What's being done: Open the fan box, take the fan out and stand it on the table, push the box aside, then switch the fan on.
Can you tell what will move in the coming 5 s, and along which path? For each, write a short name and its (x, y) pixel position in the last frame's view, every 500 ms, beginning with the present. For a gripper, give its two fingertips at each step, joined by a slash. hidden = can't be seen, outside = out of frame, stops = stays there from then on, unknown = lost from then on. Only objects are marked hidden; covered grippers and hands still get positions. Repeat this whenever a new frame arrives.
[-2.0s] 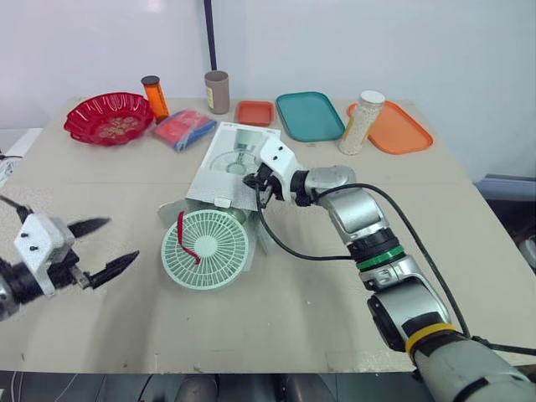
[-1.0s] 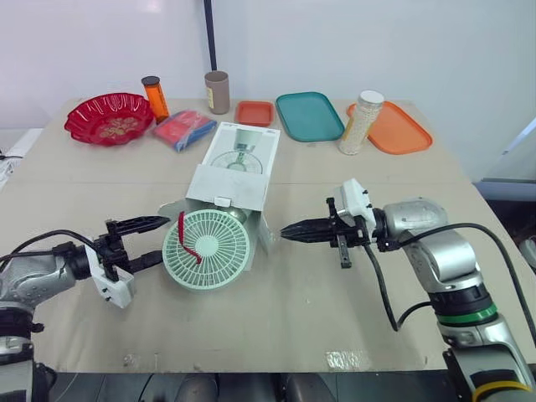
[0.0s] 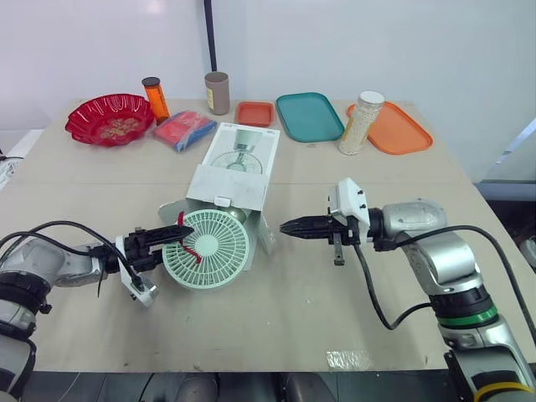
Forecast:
mint green desk fan: (210, 240) (213, 238) (208, 248) (200, 269) (182, 265) (132, 217) (90, 190) (58, 182) (50, 186) stops
left gripper: (193, 230)/(184, 254) (192, 234)/(183, 250) (184, 245)/(176, 262) (172, 263)/(165, 290) (149, 253)/(145, 292) (86, 211)/(107, 246) (28, 185)/(71, 220) outside outside (2, 171)/(19, 203) (11, 164)/(32, 203)
right gripper: (280, 226)/(280, 229) (278, 227)/(279, 230) (276, 228)/(276, 231) (267, 229)/(267, 232) (262, 228)/(263, 232) (259, 216)/(260, 220) (256, 209)/(257, 212) (251, 205)/(251, 209) (251, 206)/(251, 209) (251, 207)/(251, 211) (251, 211)/(251, 214)

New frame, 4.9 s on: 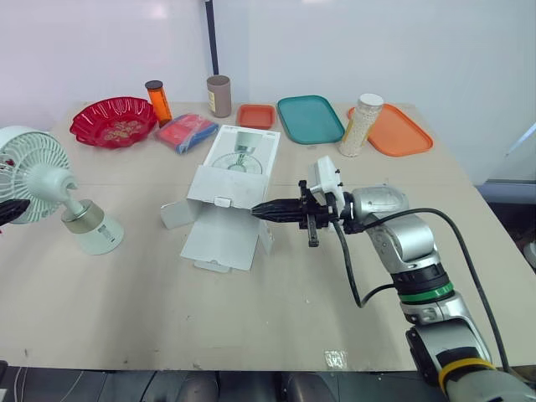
white cardboard fan box: (230, 193) (230, 193) (230, 193) (230, 193) (230, 193) (230, 193) (230, 193) (230, 193) (226, 193) (263, 196) (309, 200)
left gripper: (10, 163)/(30, 202) (8, 168)/(36, 200) (3, 173)/(34, 194) outside outside (121, 236)/(157, 259) (131, 233)/(164, 255) (131, 237)/(165, 258) (132, 241)/(166, 263) (148, 235)/(179, 257) (167, 227)/(194, 248)
right gripper: (251, 209)/(251, 213) (249, 214)/(249, 218) (245, 215)/(245, 219) (241, 214)/(241, 217) (243, 210)/(244, 214) (251, 205)/(249, 214) (271, 194)/(255, 224) (258, 192)/(244, 222) (252, 198)/(247, 209) (288, 206)/(285, 213) (336, 215)/(332, 222)

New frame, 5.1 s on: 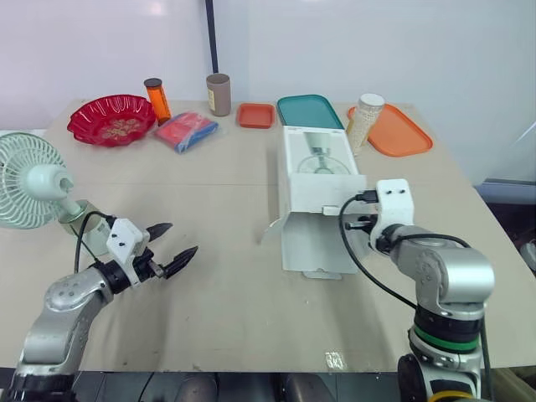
mint green desk fan: (49, 192) (45, 194) (47, 194) (45, 194) (45, 194) (47, 193) (47, 193) (47, 193) (46, 191) (59, 186) (110, 171)
white cardboard fan box: (322, 201) (418, 213) (414, 197) stops
left gripper: (173, 224)/(198, 246) (193, 220)/(214, 244) (190, 229)/(211, 253) (180, 228)/(205, 252) (148, 233)/(182, 253) (52, 251)/(104, 255) (6, 244)/(53, 241) (0, 230)/(39, 228) (0, 219)/(37, 218) (15, 206)/(50, 206) (73, 187)/(104, 190)
right gripper: (348, 217)/(344, 224) (433, 227)/(425, 234) (444, 212)/(422, 231) (357, 194)/(338, 222) (279, 177)/(266, 214) (242, 176)/(238, 217) (233, 179)/(231, 221) (234, 182)/(231, 224) (237, 185)/(232, 227) (236, 186)/(229, 226) (228, 179)/(214, 211)

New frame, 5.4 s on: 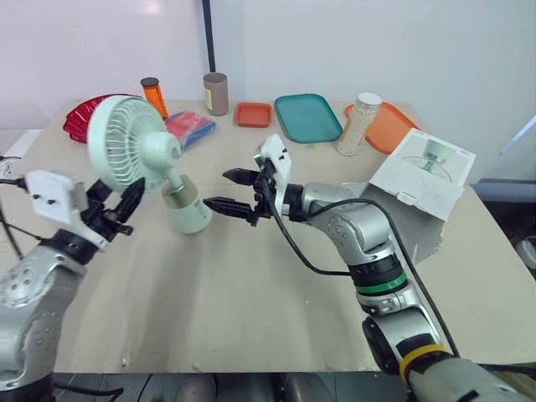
mint green desk fan: (147, 160) (164, 163) (182, 165) (197, 168) (197, 168) (196, 168) (204, 170) (223, 187) (228, 241) (222, 251) (222, 250)
left gripper: (115, 173)/(144, 178) (134, 175)/(162, 180) (154, 177)/(181, 182) (169, 178)/(195, 184) (169, 178)/(195, 184) (166, 177)/(197, 188) (143, 182)/(178, 199) (122, 208)/(146, 220) (194, 264)/(197, 267) (225, 277)/(226, 281) (226, 279)/(227, 283)
right gripper: (222, 174)/(203, 201) (220, 176)/(205, 197) (218, 178)/(207, 193) (217, 180)/(209, 189) (216, 180)/(209, 189) (216, 180)/(209, 189) (224, 183)/(217, 193) (242, 200)/(237, 211) (247, 244)/(241, 259) (243, 250)/(238, 268) (243, 250)/(238, 267)

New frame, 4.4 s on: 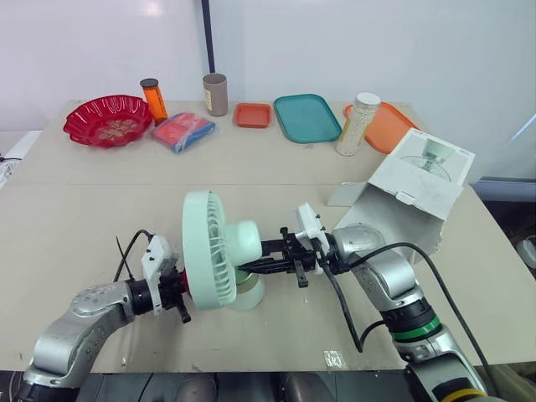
mint green desk fan: (222, 251) (222, 250) (222, 250) (221, 250) (220, 249) (220, 249) (220, 240) (203, 166) (202, 175) (207, 173) (206, 175)
left gripper: (224, 276)/(226, 281) (225, 278)/(227, 282) (227, 281)/(229, 285) (227, 280)/(228, 284) (226, 279)/(228, 283) (225, 278)/(227, 282) (178, 250)/(181, 254) (164, 266)/(167, 269) (169, 267)/(172, 269) (167, 257)/(172, 261) (135, 235)/(154, 247)
right gripper: (243, 250)/(238, 268) (243, 250)/(238, 267) (243, 250)/(238, 267) (242, 249)/(237, 266) (241, 249)/(236, 266) (241, 249)/(236, 265) (241, 240)/(236, 256) (223, 182)/(218, 191) (220, 187)/(214, 200) (232, 185)/(219, 218) (275, 195)/(263, 227)

